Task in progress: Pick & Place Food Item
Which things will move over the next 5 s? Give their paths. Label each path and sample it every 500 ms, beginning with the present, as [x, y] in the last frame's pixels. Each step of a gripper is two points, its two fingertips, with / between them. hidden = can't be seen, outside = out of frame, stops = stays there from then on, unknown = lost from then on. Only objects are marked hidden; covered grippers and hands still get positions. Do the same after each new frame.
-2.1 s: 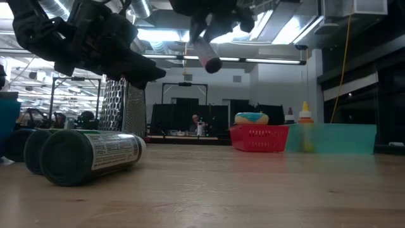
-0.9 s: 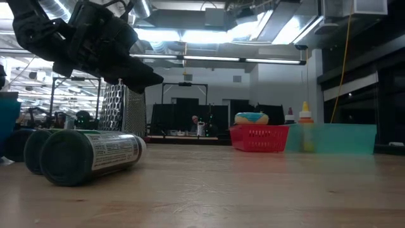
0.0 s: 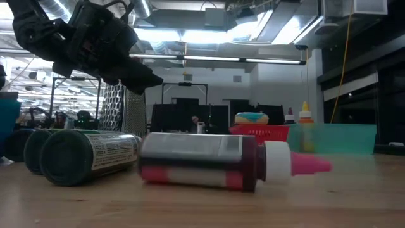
pink food coloring bottle: [223, 162] [223, 162] [222, 163] [223, 163] [216, 158] [200, 158] [199, 159] [199, 159] [197, 159] [211, 92] [225, 24]
robot's left gripper: [161, 81]/[151, 73] [159, 86]/[149, 79] [153, 84]/[139, 74] [153, 66]/[137, 54] [147, 61]/[130, 48] [148, 61]/[132, 49] stops
robot's right gripper: outside [167, 12]/[178, 25] [227, 10]/[239, 32] [268, 9]/[282, 47] [264, 129]/[281, 149] [228, 53]/[252, 99] [243, 118]/[251, 122] [246, 155]/[247, 151] [240, 186]/[242, 177] [229, 141]/[234, 139] [239, 19]/[246, 20]

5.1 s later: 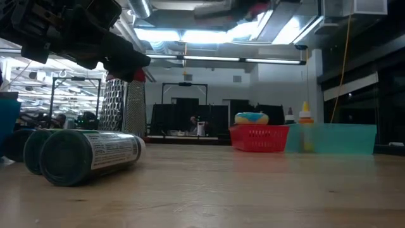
pink food coloring bottle: [228, 11] [234, 36] [241, 61] [293, 76] [337, 95] [340, 104] [328, 107] [320, 110] [330, 114] [325, 114] [301, 120]
robot's left gripper: [148, 61]/[132, 50] [148, 61]/[130, 49] [147, 62]/[130, 51] [146, 64]/[129, 53] [153, 68]/[137, 58] [152, 69]/[136, 59] [152, 69]/[136, 60] [149, 77]/[133, 68] stops
robot's right gripper: [240, 22]/[247, 25] [238, 49]/[244, 49] [247, 64]/[253, 63] [311, 75]/[318, 72] [347, 106]/[357, 105] [363, 96]/[373, 95] [330, 101]/[338, 100] [322, 104]/[331, 104] [342, 113]/[353, 112] [327, 108]/[337, 108] [306, 120]/[314, 120]

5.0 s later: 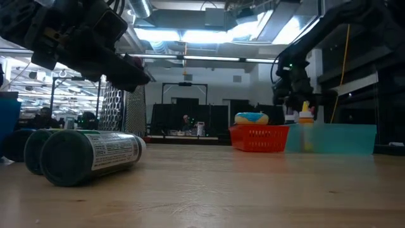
pink food coloring bottle: [301, 120] [291, 125] [287, 128] [289, 128] hidden hidden hidden hidden hidden hidden hidden
robot's left gripper: [148, 80]/[132, 71] [148, 88]/[135, 81] [154, 88]/[143, 82] [153, 88]/[142, 81] [158, 79]/[147, 72] [160, 75]/[150, 66] [163, 64]/[154, 56] [162, 64]/[152, 53] [132, 113]/[118, 109] [73, 91]/[37, 87] [44, 128]/outside
robot's right gripper: [306, 120]/[314, 120] [299, 123]/[307, 123] [293, 121]/[306, 122] [283, 108]/[293, 110] [254, 81]/[262, 86] [231, 46]/[238, 53] [225, 11]/[234, 19] outside outside/[261, 7] outside/[263, 0] outside/[263, 1]

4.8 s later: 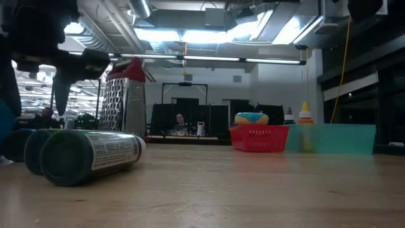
green food coloring bottle: [92, 156] [92, 156] [92, 156] [92, 156] [93, 156] [91, 157] [82, 159] [80, 160] [84, 160] [85, 161] [106, 160]
green food coloring bottle: [65, 151] [65, 151] [65, 151] [65, 151] [55, 152] [43, 153] [41, 153] [40, 153] [39, 153] [34, 153] [35, 151]
robot's left gripper: [58, 115]/[18, 116] [38, 125]/outside [70, 116]/[35, 118] [122, 101]/[111, 91] [124, 138]/[126, 123] [123, 159]/[132, 143] [148, 134]/[162, 111] [114, 143]/[134, 118] [117, 145]/[140, 118] [115, 186]/[141, 162] [144, 172]/[153, 158]
robot's right gripper: outside/[263, 0] outside/[263, 5] outside/[263, 6] outside/[262, 6] outside outside outside outside outside stops

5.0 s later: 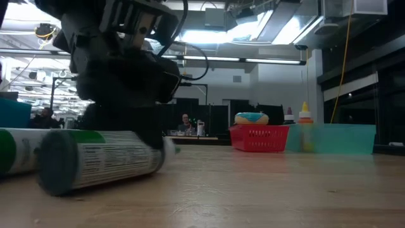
green food coloring bottle: [106, 160] [200, 27] hidden hidden hidden hidden hidden hidden [227, 28] [244, 36] [273, 48]
robot's left gripper: [144, 172]/[153, 158] [212, 29]/[215, 13] outside outside outside outside outside outside outside [146, 21]/[145, 11] [160, 22]/[162, 10]
robot's right gripper: outside outside outside outside outside outside outside outside outside [259, 11]/[261, 12] [286, 55]/[288, 55]

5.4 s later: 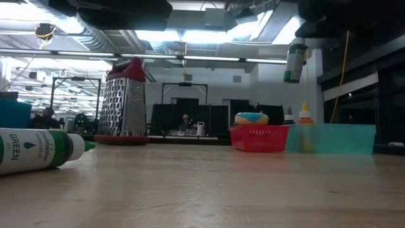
green food coloring bottle: [296, 58] [322, 77] [337, 108] [345, 122] [342, 129] stops
robot's left gripper: [165, 24]/[168, 13] [165, 24]/[167, 13] [169, 27]/[173, 18] [171, 29]/[174, 18] [171, 29]/[174, 18] [171, 29]/[174, 18] [171, 28]/[174, 17] [179, 9]/outside [163, 4]/outside [109, 34]/outside [50, 90]/[58, 65]
robot's right gripper: [297, 35]/[299, 36] [321, 58]/[323, 59] [335, 83]/[337, 83] [342, 100]/[345, 101] [339, 103]/[348, 104] [329, 94]/[343, 96] [298, 48]/[308, 50] outside outside outside outside

